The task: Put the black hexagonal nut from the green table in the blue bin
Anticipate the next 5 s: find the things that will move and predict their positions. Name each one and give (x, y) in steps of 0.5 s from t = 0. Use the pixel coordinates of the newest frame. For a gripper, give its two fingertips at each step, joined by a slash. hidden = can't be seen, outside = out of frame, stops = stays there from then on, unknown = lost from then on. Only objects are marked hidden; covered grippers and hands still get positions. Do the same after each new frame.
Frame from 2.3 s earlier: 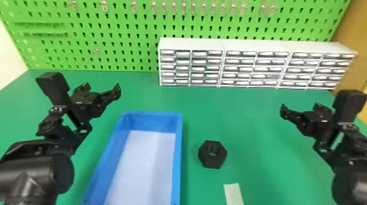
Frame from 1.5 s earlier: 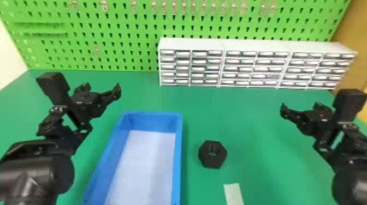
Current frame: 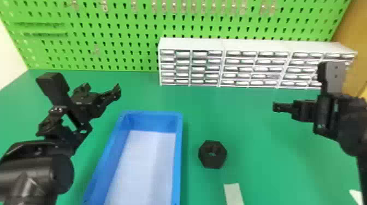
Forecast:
robot's right gripper: (272, 104)/(302, 104) (263, 111)/(292, 110) (254, 118)/(283, 117) (241, 125)/(268, 124) (232, 131)/(258, 129) (228, 136)/(254, 133) (221, 142)/(246, 136) (219, 147)/(245, 142) (221, 149)/(246, 144) (220, 150)/(245, 144) (219, 151)/(244, 145)

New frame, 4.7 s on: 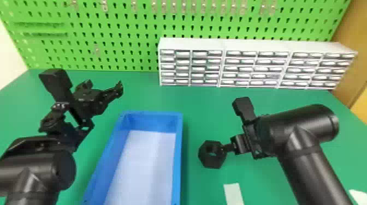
robot's right gripper: (220, 151)/(245, 144) (218, 152)/(243, 146) (218, 154)/(242, 148) (219, 151)/(244, 145) (219, 149)/(244, 143) (218, 148)/(243, 141) (216, 151)/(240, 144) (216, 154)/(240, 147) (217, 155)/(240, 148) (222, 153)/(231, 150) (223, 152)/(229, 150)

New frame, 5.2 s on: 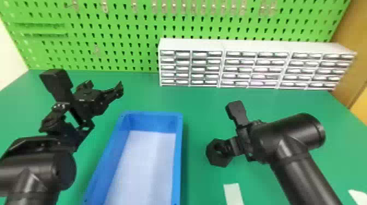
black hexagonal nut: (220, 153) (216, 134) (212, 115) (208, 96) (180, 101) (153, 107) (150, 124) (156, 146) (160, 154) stops
robot's left gripper: (92, 82)/(121, 83) (91, 83)/(120, 84) (91, 83)/(120, 84) (90, 84)/(119, 84) (90, 84)/(119, 84) (88, 84)/(118, 85) (88, 85)/(118, 85) (89, 84)/(118, 85) (89, 84)/(118, 85) (88, 84)/(117, 85) (84, 89)/(113, 89)
robot's right gripper: (223, 152)/(229, 150) (235, 135)/(239, 133) (235, 114)/(239, 112) (212, 90)/(217, 88) (180, 91)/(185, 89) (157, 101)/(161, 98) (148, 109)/(156, 104) (146, 116)/(168, 101) (147, 118)/(170, 101) (155, 112)/(179, 97) (203, 99)/(228, 90)

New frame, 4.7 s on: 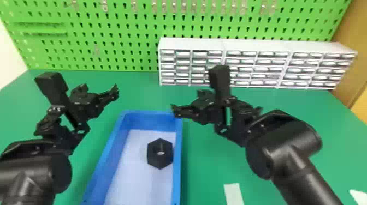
robot's left gripper: (87, 86)/(116, 86) (82, 91)/(111, 91) (80, 93)/(109, 92) (80, 95)/(109, 93) (81, 95)/(109, 94) (80, 96)/(108, 94) stops
robot's right gripper: (170, 104)/(194, 92) (226, 100)/(252, 91) (277, 103)/(310, 95) (308, 109)/(341, 113) (309, 107)/(342, 112) (312, 110)/(345, 114) (299, 111)/(329, 115) (296, 111)/(326, 115) (293, 108)/(323, 110) stops

